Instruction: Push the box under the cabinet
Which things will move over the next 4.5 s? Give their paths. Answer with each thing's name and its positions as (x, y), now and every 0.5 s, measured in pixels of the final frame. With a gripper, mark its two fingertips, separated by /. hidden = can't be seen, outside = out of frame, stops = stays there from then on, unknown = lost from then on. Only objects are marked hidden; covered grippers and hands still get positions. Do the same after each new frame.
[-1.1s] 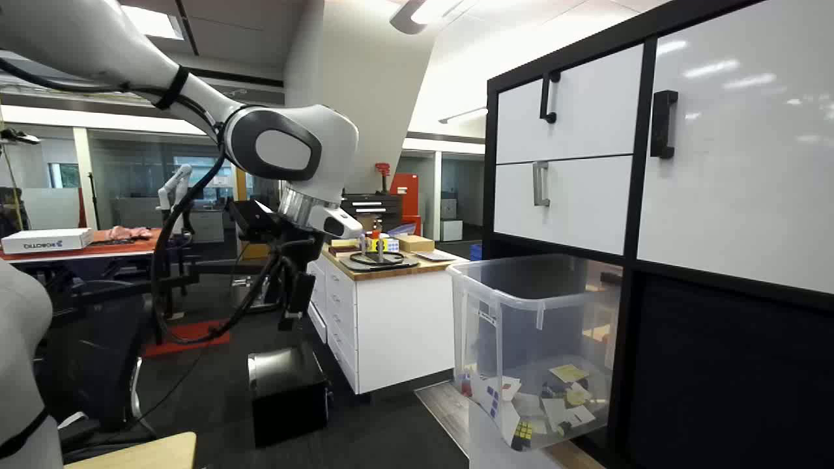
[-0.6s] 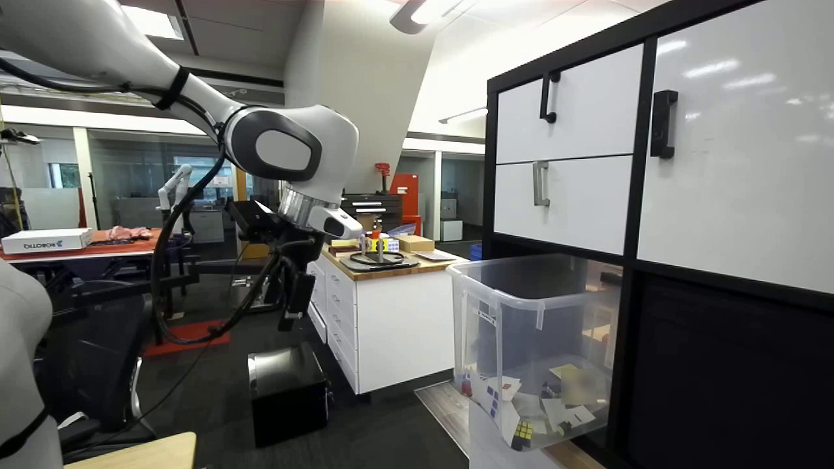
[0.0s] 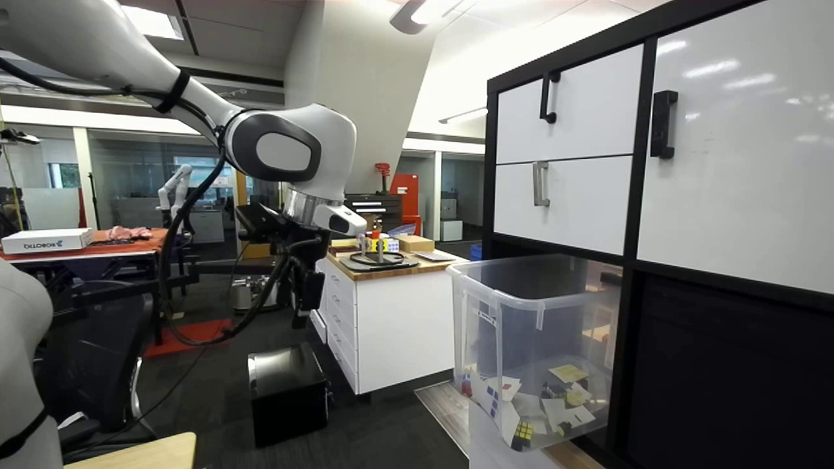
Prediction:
clear plastic box: (545, 341) (545, 341) (545, 341) (545, 341) (545, 341) (546, 341) (553, 339) (564, 336) (573, 333) (583, 330)
robot gripper: (298, 328)/(296, 317) (344, 336)/(341, 327) (390, 344)/(387, 338) (431, 347)/(427, 343) (462, 340)/(456, 336) (483, 338)/(478, 334) (499, 335)/(494, 331) (512, 331)/(506, 328) (524, 328)/(519, 325) (536, 325)/(531, 322)

